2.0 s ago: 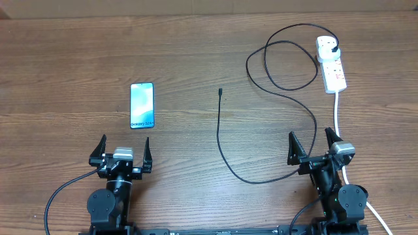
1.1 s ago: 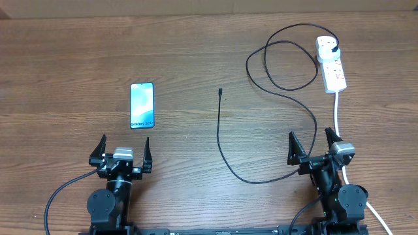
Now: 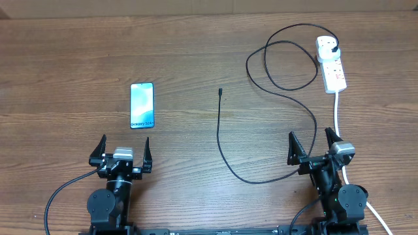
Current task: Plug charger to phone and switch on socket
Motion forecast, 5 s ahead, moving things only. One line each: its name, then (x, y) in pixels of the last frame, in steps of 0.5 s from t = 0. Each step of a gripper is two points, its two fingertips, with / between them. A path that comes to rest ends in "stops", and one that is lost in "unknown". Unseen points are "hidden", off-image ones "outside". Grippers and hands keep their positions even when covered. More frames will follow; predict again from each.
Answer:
robot's left gripper: (107, 136)/(143, 138) (107, 136)/(143, 138) (107, 136)/(143, 138) (104, 136)/(140, 136) (94, 133)/(134, 132) (87, 123)/(129, 122) (85, 101)/(128, 102) (90, 85)/(132, 86) (107, 82)/(143, 82) (118, 99)/(148, 95) (125, 105)/(152, 102)

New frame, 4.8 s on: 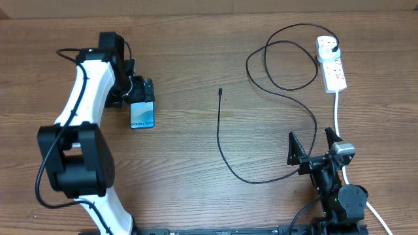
robot's left gripper: (123, 104)/(151, 100) (126, 107)/(153, 104) (130, 105)/(155, 104) (130, 106)/(155, 104) (129, 104)/(154, 101) (129, 104)/(152, 101) (130, 104)/(152, 101) (131, 104)/(152, 102) (132, 104)/(151, 102) (132, 104)/(150, 102) (131, 101)/(149, 99)

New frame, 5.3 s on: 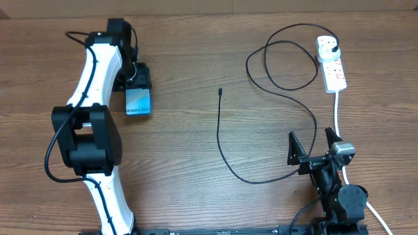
blue-screen smartphone: (138, 92) (136, 87) (137, 89) (141, 91) (147, 89) (165, 90) (180, 82) (182, 76) (182, 65) (185, 68) (173, 82)
robot's left gripper: (128, 88)/(146, 86) (125, 84)/(144, 82) (126, 92)/(145, 85) (130, 90)/(148, 82) (138, 89)/(154, 76) (160, 97)/(172, 78) (175, 90)/(182, 68) (177, 86)/(182, 62) (177, 76)/(180, 53) (181, 79)/(184, 56) (161, 94)/(169, 74)
robot's right gripper: (293, 133)/(326, 128) (293, 133)/(326, 128) (293, 133)/(326, 128) (291, 134)/(324, 128) (283, 138)/(312, 131) (277, 141)/(303, 136) (275, 144)/(300, 140) (274, 137)/(299, 138) (268, 122)/(292, 129) (263, 123)/(285, 130) (263, 120)/(285, 128)

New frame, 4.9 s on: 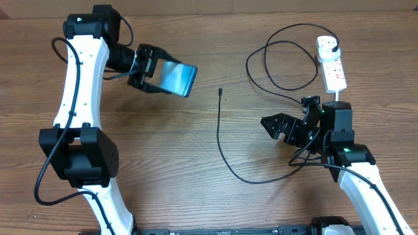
blue-screen smartphone: (177, 79) (157, 93) (166, 96) (185, 102) (193, 104) (201, 104) (211, 110) (211, 110) (211, 110) (208, 112) (204, 116)
robot's left gripper: (169, 89)/(176, 68) (147, 101)/(157, 84) (155, 103)/(164, 86) (173, 108)/(184, 92) (181, 108)/(193, 93) (189, 109)/(201, 94) (199, 113)/(211, 98) (199, 113)/(212, 99) (199, 114)/(212, 99) (199, 113)/(212, 99) (206, 105)/(206, 104)
robot's right gripper: (263, 122)/(285, 129) (260, 110)/(277, 118) (230, 104)/(243, 111) (221, 101)/(230, 107) (212, 109)/(219, 115) (211, 110)/(217, 116) (211, 111)/(215, 115) (211, 111)/(214, 113) stops

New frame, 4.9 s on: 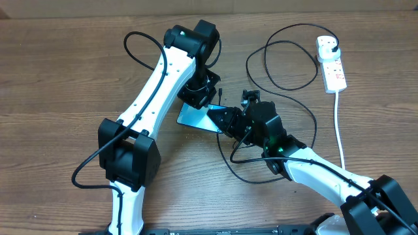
blue-screen smartphone: (203, 117) (207, 111) (219, 95) (225, 68) (225, 65) (223, 65) (225, 62) (226, 61) (227, 57) (227, 54) (227, 54)
robot's left gripper: (206, 105)/(206, 105) (188, 97)/(188, 97) (170, 85)/(170, 85) (187, 78)/(192, 74) (196, 64)/(201, 60) (204, 59)/(208, 54) (212, 59)/(217, 54) (213, 59)/(218, 55) (215, 50)/(218, 47) (218, 43)/(219, 41) (219, 43)/(222, 39)
robot's right gripper: (210, 113)/(211, 114) (216, 108)/(216, 108) (228, 94)/(228, 94) (234, 68)/(234, 68) (238, 67)/(238, 67) (230, 69)/(230, 69) (231, 66)/(231, 66) (231, 66)/(231, 66) (230, 61)/(230, 61) (229, 58)/(229, 58) (228, 57)/(228, 57)

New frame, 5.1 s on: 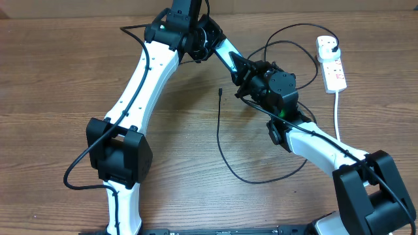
blue-screen smartphone: (227, 54) (229, 50) (223, 53) (198, 56) (176, 60) (165, 60) (138, 53) (138, 57) (140, 63) stops
robot's left gripper: (220, 41)/(222, 39) (223, 37)/(223, 37) (221, 41)/(221, 41) (197, 43)/(198, 43) (178, 51)/(178, 51) (170, 46)/(170, 46) (141, 42)/(141, 41) (141, 48)/(141, 47) (143, 53)/(143, 53) stops
robot's right gripper: (228, 57)/(228, 57) (229, 54)/(229, 54) (215, 58)/(212, 66) (226, 57)/(225, 68) (239, 86)/(247, 96) (237, 74)/(252, 79) (215, 87)/(237, 88) (218, 81)/(228, 81) (220, 86)/(228, 87) (219, 94)/(224, 94) (220, 94)/(225, 94)

